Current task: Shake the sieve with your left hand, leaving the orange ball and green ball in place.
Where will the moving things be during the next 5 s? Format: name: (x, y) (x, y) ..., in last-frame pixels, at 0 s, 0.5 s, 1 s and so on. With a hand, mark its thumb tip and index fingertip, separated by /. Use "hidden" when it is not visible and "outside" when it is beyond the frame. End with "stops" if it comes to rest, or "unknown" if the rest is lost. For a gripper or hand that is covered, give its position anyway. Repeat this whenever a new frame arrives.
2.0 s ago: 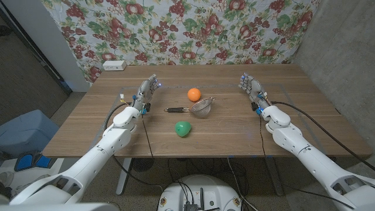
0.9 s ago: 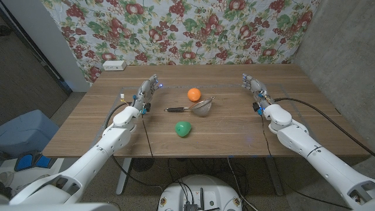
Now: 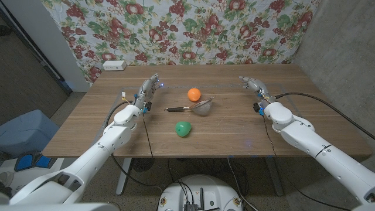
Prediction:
right robot hand: (243, 87)/(240, 77) (243, 87)/(237, 79) (240, 86)/(235, 80) (238, 85)/(234, 81) (236, 85)/(231, 82) (233, 86)/(229, 83) (230, 86)/(227, 85) (227, 88)/(224, 87) (224, 89)/(221, 89) (222, 91)/(219, 91) (220, 92)/(218, 93)

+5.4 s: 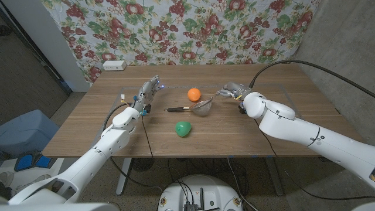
metal sieve with black handle: (195, 108) (195, 108) (195, 108) (195, 108) (195, 108) (195, 109) (199, 113) (201, 114) (202, 113) (203, 109) (203, 105)
right robot hand: (218, 93)/(216, 94) (216, 93)/(214, 95) (213, 93)/(212, 95) (211, 94)/(210, 96) (210, 95)/(211, 98) (211, 97)/(214, 99) (214, 99)/(216, 101) (215, 99)/(218, 101) (216, 97)/(219, 97) (216, 94)/(218, 92) (217, 91)/(218, 88)

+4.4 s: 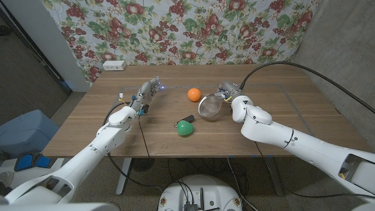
metal sieve with black handle: (203, 110) (203, 106) (203, 102) (202, 99) (200, 96) (198, 93) (197, 91) (195, 88) (193, 87) (192, 86) (191, 85)
left robot hand: (157, 82)/(158, 77) (160, 83)/(162, 78) (163, 85)/(166, 80) (165, 85)/(169, 81) (167, 85)/(171, 81) (167, 86)/(173, 82) (169, 86)/(174, 83) (171, 86)/(176, 83) (172, 88)/(178, 85) (173, 91)/(180, 88) (174, 93)/(181, 91)
right robot hand: (216, 95)/(219, 93) (217, 92)/(218, 89) (218, 88)/(217, 85) (217, 85)/(216, 82) (216, 83)/(216, 80) (215, 80)/(214, 77) (213, 77)/(212, 74) (211, 75)/(210, 72) (209, 73)/(209, 70) (208, 72)/(207, 68) (207, 72)/(206, 68)

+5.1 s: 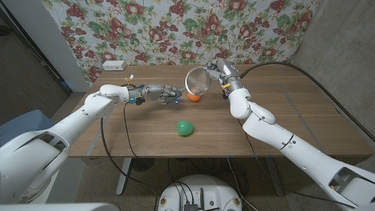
metal sieve with black handle: (190, 85) (190, 85) (189, 85) (189, 85) (189, 84) (189, 83) (189, 82) (187, 80) (184, 78) (181, 75) (176, 73)
left robot hand: (175, 94)/(181, 91) (175, 95)/(181, 93) (176, 96)/(180, 94) (176, 96)/(180, 94) (176, 96)/(179, 94) (176, 94)/(180, 93) (177, 93)/(180, 92) (175, 92)/(179, 90) (174, 90)/(177, 89) (172, 89)/(175, 87) (169, 87)/(172, 85)
right robot hand: (207, 72)/(206, 68) (206, 71)/(205, 68) (205, 71)/(204, 67) (204, 71)/(204, 67) (204, 70)/(203, 67) (203, 70)/(206, 64) (204, 69)/(209, 60) (208, 67)/(209, 61) (212, 66)/(210, 62) (217, 65)/(215, 62) (220, 64)/(218, 61)

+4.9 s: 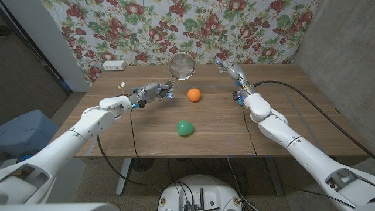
metal sieve with black handle: (178, 73) (172, 73) (168, 76) (167, 79) (169, 79) (172, 73) (175, 67) (178, 66) (179, 67) (177, 68) (172, 75)
left robot hand: (169, 87)/(173, 85) (166, 88)/(168, 86) (162, 90)/(165, 88) (161, 92)/(163, 90) (162, 91)/(164, 89) (164, 87)/(166, 85) (165, 82)/(168, 80) (166, 81)/(170, 78) (167, 82)/(171, 79) (166, 83)/(169, 80) (162, 88)/(165, 86)
right robot hand: (219, 64)/(217, 60) (223, 65)/(221, 62) (226, 66)/(223, 63) (226, 66)/(224, 64) (227, 66)/(224, 64) (227, 67)/(225, 64) (229, 67)/(226, 65) (231, 67)/(227, 66) (233, 66)/(229, 68) (234, 65)/(230, 67) (229, 63)/(230, 67)

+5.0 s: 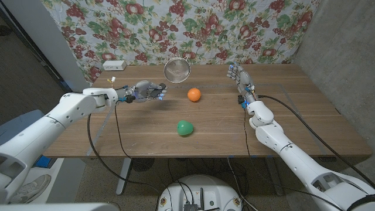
metal sieve with black handle: (172, 75) (172, 73) (173, 71) (173, 69) (175, 65) (174, 66) (172, 71) (170, 75) (171, 74) (172, 72) (173, 70)
left robot hand: (162, 88)/(165, 86) (163, 86)/(166, 84) (163, 84)/(167, 82) (164, 83)/(168, 80) (165, 80)/(169, 77) (164, 80)/(168, 78) (162, 84)/(166, 82) (161, 87)/(164, 85) (162, 86)/(165, 84) (162, 84)/(166, 82) (163, 83)/(166, 81)

